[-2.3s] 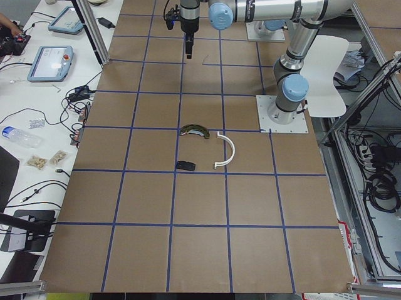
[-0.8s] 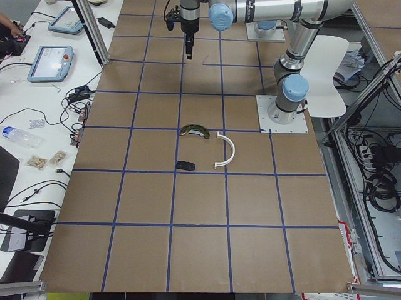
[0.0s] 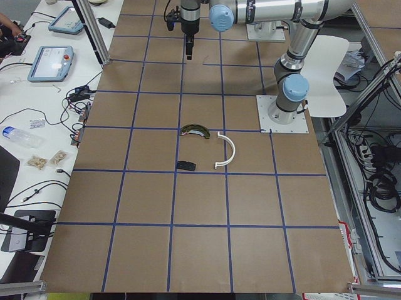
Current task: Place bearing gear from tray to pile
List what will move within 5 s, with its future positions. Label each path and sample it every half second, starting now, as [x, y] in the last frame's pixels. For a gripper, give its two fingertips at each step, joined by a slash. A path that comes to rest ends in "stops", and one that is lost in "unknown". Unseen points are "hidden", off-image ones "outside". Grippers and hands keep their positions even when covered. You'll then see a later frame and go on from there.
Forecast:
robot's left gripper: [189, 61]/[190, 48] [189, 61]/[190, 49] [188, 61]/[189, 49] [187, 61]/[188, 48] [187, 61]/[189, 49] [187, 61]/[188, 49] [187, 61]/[188, 49] [187, 61]/[188, 49] [187, 64]/[187, 52] [187, 67]/[187, 55] [186, 69]/[186, 56]
robot's right gripper: outside outside outside outside outside outside outside [182, 18]/[182, 16] [189, 46]/[189, 44] [198, 64]/[197, 61] [195, 64]/[195, 59]

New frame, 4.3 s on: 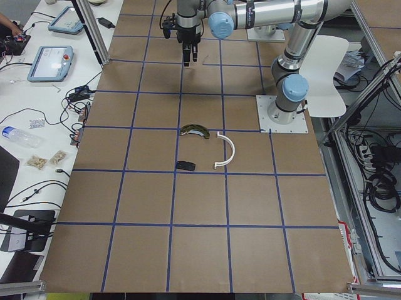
small black bearing gear: [195, 60] [195, 65] [195, 69] [195, 69] [195, 69] [195, 69] [195, 70] [195, 70] [192, 70] [182, 83] [172, 95]
robot's left gripper: [187, 67]/[187, 54] [186, 69]/[186, 56] [186, 66]/[187, 54] [191, 63]/[193, 52] [197, 68]/[198, 57] [197, 72]/[198, 62] [196, 73]/[198, 65] [197, 73]/[198, 67] [194, 71]/[195, 68] [180, 75]/[180, 72] [173, 99]/[172, 95]
robot's right gripper: [196, 60]/[196, 58] [198, 66]/[198, 63] [185, 45]/[185, 37] [181, 15]/[181, 6] outside outside outside outside outside outside outside

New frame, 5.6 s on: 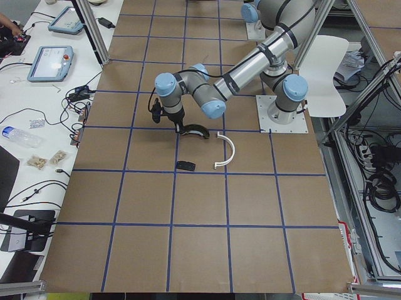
small black bearing gear: [182, 133] [189, 139] [192, 142] stops
small black bearing gear: hidden hidden hidden [189, 50] hidden hidden hidden hidden [196, 71] stops
robot's left gripper: [183, 135]/[183, 131] [191, 143]/[191, 139] [194, 144]/[194, 140] [194, 144]/[194, 139] [186, 143]/[186, 128] [173, 118]/[173, 103] [172, 89]/[174, 76] [184, 72]/[186, 60] [195, 72]/[194, 61] [197, 74]/[197, 63] [196, 75]/[196, 66]
robot's right gripper: outside outside [177, 12]/[178, 10] [185, 43]/[185, 41] [198, 64]/[198, 61] [198, 67]/[198, 62] [183, 37]/[184, 28] outside outside outside outside

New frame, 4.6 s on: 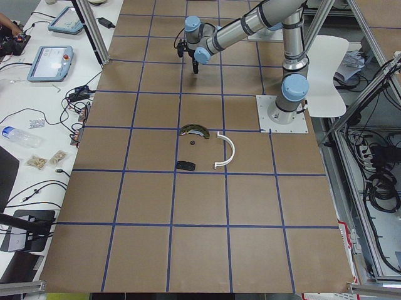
small black bearing gear: [196, 71] [196, 71] [191, 70] [184, 68] [175, 95] [180, 124] [187, 137] [191, 141] [194, 145] stops
robot's left gripper: [197, 74]/[197, 64] [196, 74]/[196, 67] [195, 72]/[195, 69] [183, 71]/[184, 68] [171, 94]/[171, 90] [180, 129]/[180, 125] [191, 144]/[192, 140] [194, 145]/[195, 141] stops

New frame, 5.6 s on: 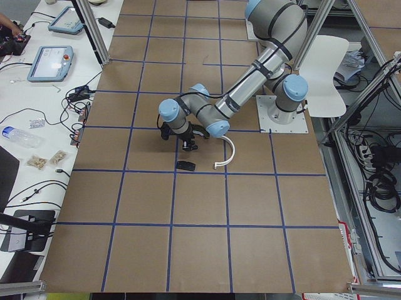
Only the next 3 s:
robot's left gripper: [193, 150]/[194, 140] [187, 138]/[188, 122] [180, 97]/[181, 82] [186, 62]/[185, 48] [194, 56]/[193, 43] [198, 57]/[198, 44] [197, 58]/[197, 45]

